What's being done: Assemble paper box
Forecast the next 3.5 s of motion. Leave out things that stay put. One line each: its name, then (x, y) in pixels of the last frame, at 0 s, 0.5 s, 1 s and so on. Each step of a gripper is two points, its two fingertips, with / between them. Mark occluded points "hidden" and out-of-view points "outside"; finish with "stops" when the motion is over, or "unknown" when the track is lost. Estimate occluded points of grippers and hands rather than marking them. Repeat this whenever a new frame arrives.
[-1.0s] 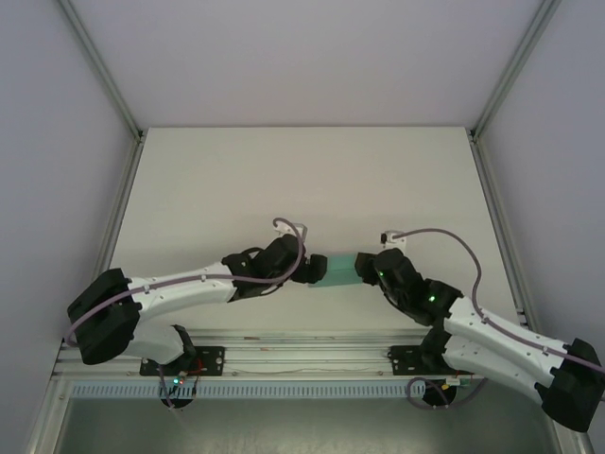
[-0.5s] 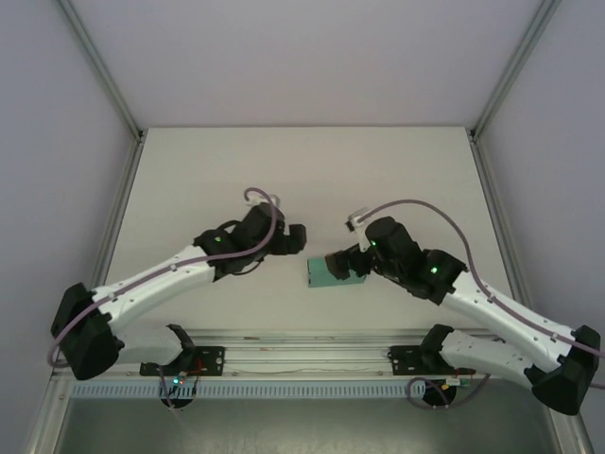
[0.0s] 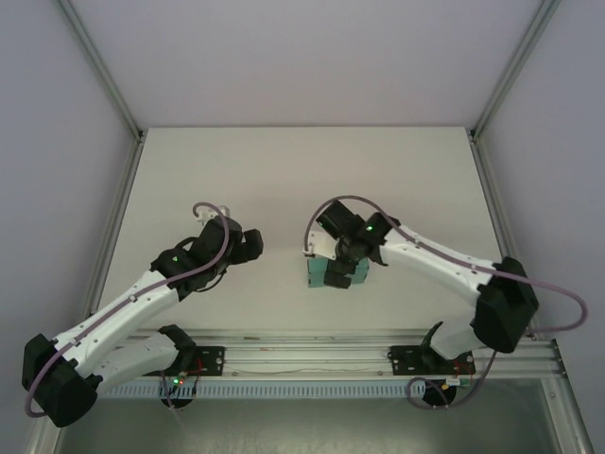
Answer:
teal paper box: (337, 270) (338, 261) hidden (324, 252) hidden (324, 252) stops
robot's left gripper: (221, 242)/(256, 237) (218, 245)/(253, 240) (211, 250)/(246, 244) (211, 251)/(246, 244) (208, 244)/(243, 238) (156, 230)/(190, 216) (169, 216)/(203, 210) (171, 210)/(204, 204)
robot's right gripper: (329, 278)/(327, 242) (329, 271)/(325, 250) (317, 242)/(313, 223) (315, 267)/(308, 234) (323, 278)/(323, 240) (396, 219)/(432, 214) (401, 220)/(435, 219) (409, 205)/(442, 207)

